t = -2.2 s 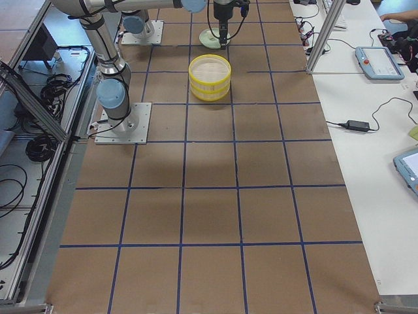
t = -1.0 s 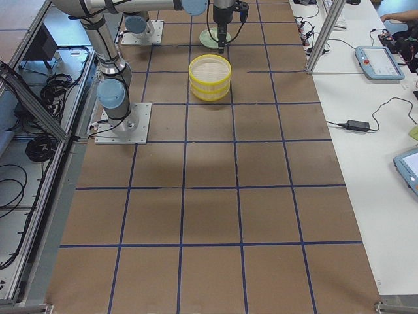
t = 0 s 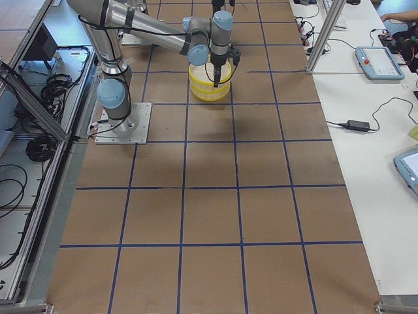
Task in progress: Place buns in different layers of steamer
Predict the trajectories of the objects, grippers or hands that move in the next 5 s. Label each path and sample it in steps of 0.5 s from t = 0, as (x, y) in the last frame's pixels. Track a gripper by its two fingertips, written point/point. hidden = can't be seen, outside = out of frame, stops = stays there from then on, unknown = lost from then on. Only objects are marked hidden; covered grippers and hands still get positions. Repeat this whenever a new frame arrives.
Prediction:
yellow steamer upper tier: (210, 73) (212, 72) (215, 72) (217, 71) (219, 82) (221, 94) (223, 104) (222, 104) (222, 103) (223, 102) (224, 99)
yellow steamer lower tier: (210, 84) (213, 83) (216, 82) (219, 81) stops
left gripper (near arm): (216, 87)/(216, 82) (216, 87)/(216, 83) (217, 86)/(217, 83) (217, 86)/(217, 83) (219, 97)/(219, 95) (221, 110)/(221, 107) (223, 121)/(223, 118) (222, 121)/(222, 118) (222, 120)/(222, 117) (223, 119)/(223, 116) (225, 116)/(225, 113)
right gripper (far arm): (217, 23)/(217, 19) (217, 28)/(217, 24) (217, 33)/(217, 29) (217, 38)/(217, 34) (219, 38)/(219, 34) (221, 37)/(220, 33) (222, 39)/(221, 35) (219, 61)/(219, 57) (222, 57)/(222, 53) (226, 54)/(225, 50) (226, 52)/(226, 48)

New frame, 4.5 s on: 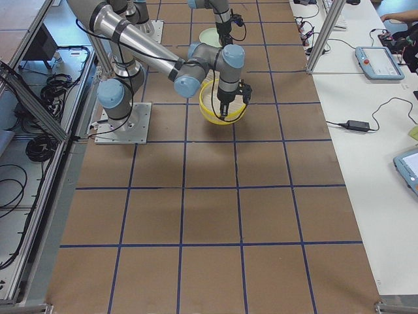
yellow steamer upper tier: (223, 102) (224, 99) (224, 91) (224, 79) (223, 72) (222, 71) (220, 71) (217, 71) stops
left gripper (near arm): (223, 119)/(223, 116) (225, 116)/(225, 113) (226, 107)/(226, 104) (226, 93)/(226, 91) (225, 85)/(225, 82) (224, 84)/(224, 82) (222, 84)/(222, 82) (220, 84)/(220, 81) (218, 84)/(218, 80) (222, 74)/(222, 70) (225, 62)/(225, 58)
right gripper (far arm): (226, 54)/(225, 50) (226, 52)/(226, 48) (227, 45)/(226, 41) (228, 35)/(227, 31) (227, 30)/(227, 26) (226, 35)/(226, 31) (225, 40)/(225, 36) (224, 42)/(224, 38) stops

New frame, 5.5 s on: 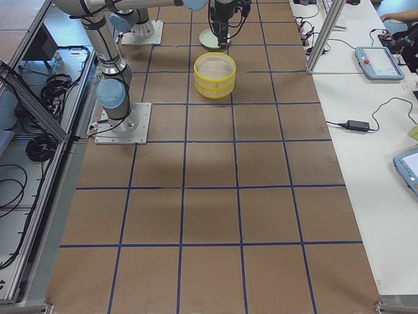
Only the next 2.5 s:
brown bun: (221, 44) (218, 58) (219, 60) stops
right gripper (far arm): (221, 46)/(220, 42) (220, 60)/(219, 55) (220, 50)/(220, 45) (221, 37)/(221, 32) (221, 24)/(221, 20) (221, 18)/(221, 14)

